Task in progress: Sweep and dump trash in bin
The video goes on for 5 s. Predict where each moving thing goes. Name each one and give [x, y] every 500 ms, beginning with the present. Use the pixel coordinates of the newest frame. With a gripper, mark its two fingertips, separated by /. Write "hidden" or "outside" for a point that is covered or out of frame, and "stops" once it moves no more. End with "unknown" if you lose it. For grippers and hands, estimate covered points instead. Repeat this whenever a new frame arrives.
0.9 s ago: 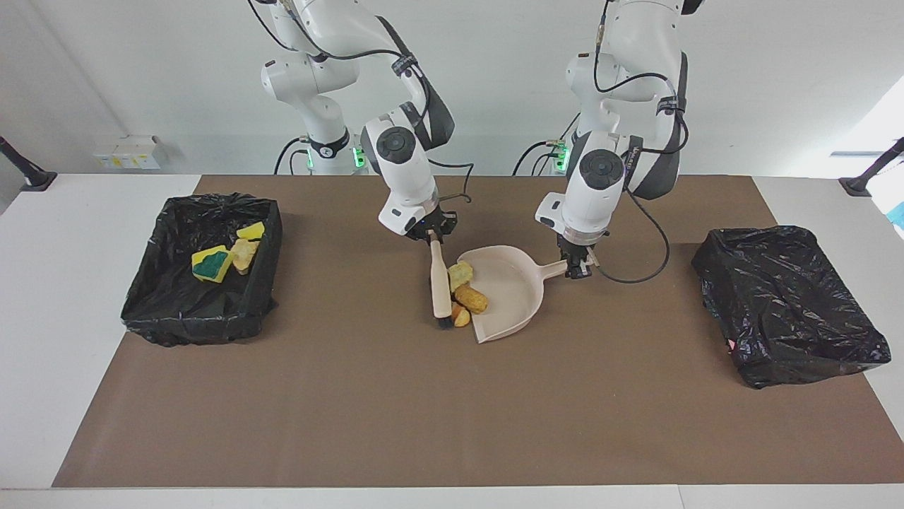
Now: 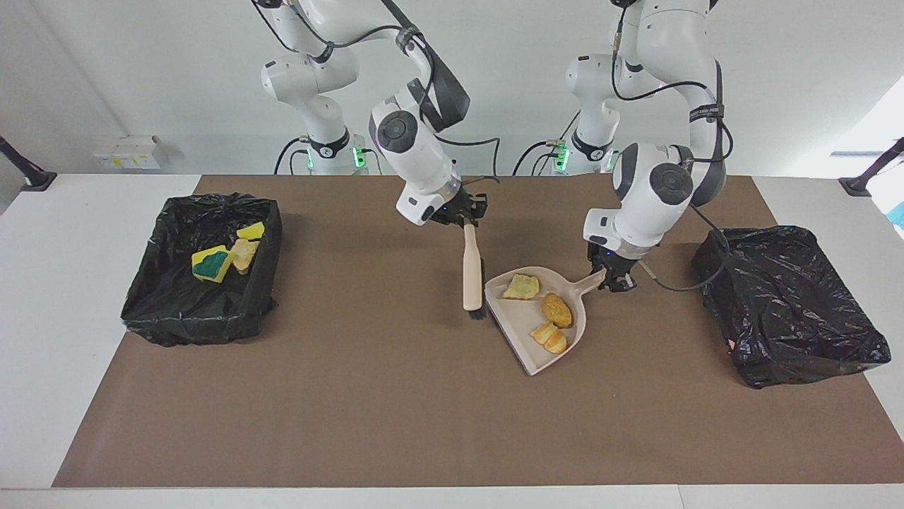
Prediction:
beige hand brush: [472, 270] [465, 233] [487, 209] [496, 210] stops
pale pink dustpan: [540, 315] [564, 323] [639, 301] [746, 285] [826, 264] [842, 253] [827, 257] [848, 246] [796, 253] [709, 268] [580, 297]
pale yellow bread wedge: [521, 287] [542, 295] [609, 270] [708, 258] [783, 244] [796, 235] [738, 252] [738, 253] hidden hidden [739, 253]
golden brown oval bread: [557, 310] [583, 315] [657, 292] [762, 271] [840, 250] [847, 245] [767, 277] [778, 289] hidden hidden [778, 293]
orange striped bread piece: [548, 336] [579, 346] [657, 325] [769, 305] [852, 283] [858, 278] [788, 319] stops
robot's left gripper: [594, 278]/[601, 288] [615, 280]/[625, 291] [690, 250]/[702, 262] [796, 226]/[810, 236] [867, 194]/[884, 202] [902, 178]/outside [895, 191]/outside outside [855, 168]/[875, 175] [716, 180]/[735, 183] [566, 221]/[582, 222]
robot's right gripper: [466, 227]/[476, 225] [458, 191]/[468, 190] [478, 174]/[488, 173] [488, 183]/[499, 183] [469, 175]/[506, 175] [428, 181]/[469, 175] [341, 203]/[386, 191] [267, 208]/[317, 198] [215, 219]/[269, 213] [184, 196]/[236, 195] [202, 183]/[253, 184]

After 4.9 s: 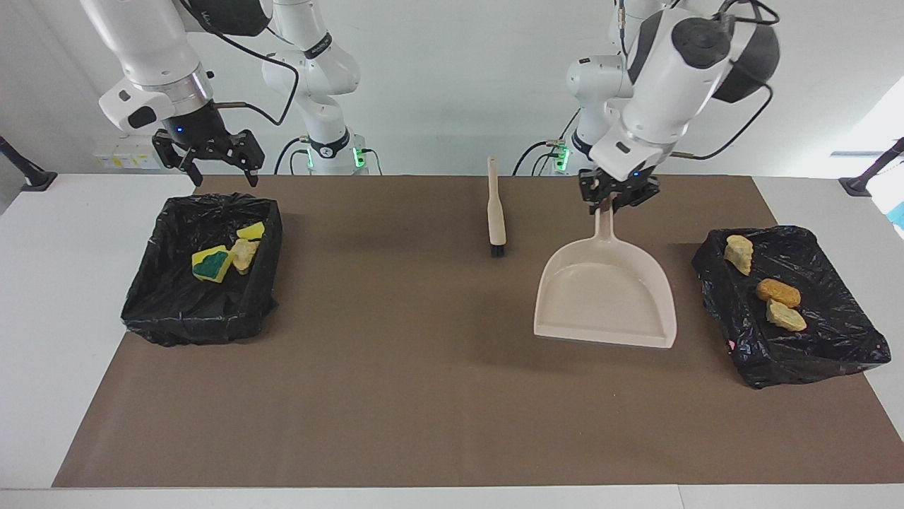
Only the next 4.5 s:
pale pink dustpan: [605, 288] [513, 318] [493, 320] stops
robot's left gripper: [599, 210]/[615, 212] [504, 251]/[518, 253] [491, 257]/[504, 259] [491, 259]/[506, 261] [526, 265]/[565, 264] [610, 256]/[652, 258] [650, 210]/[698, 212] [681, 170]/[731, 171] [682, 162]/[731, 163] [693, 160]/[743, 161]

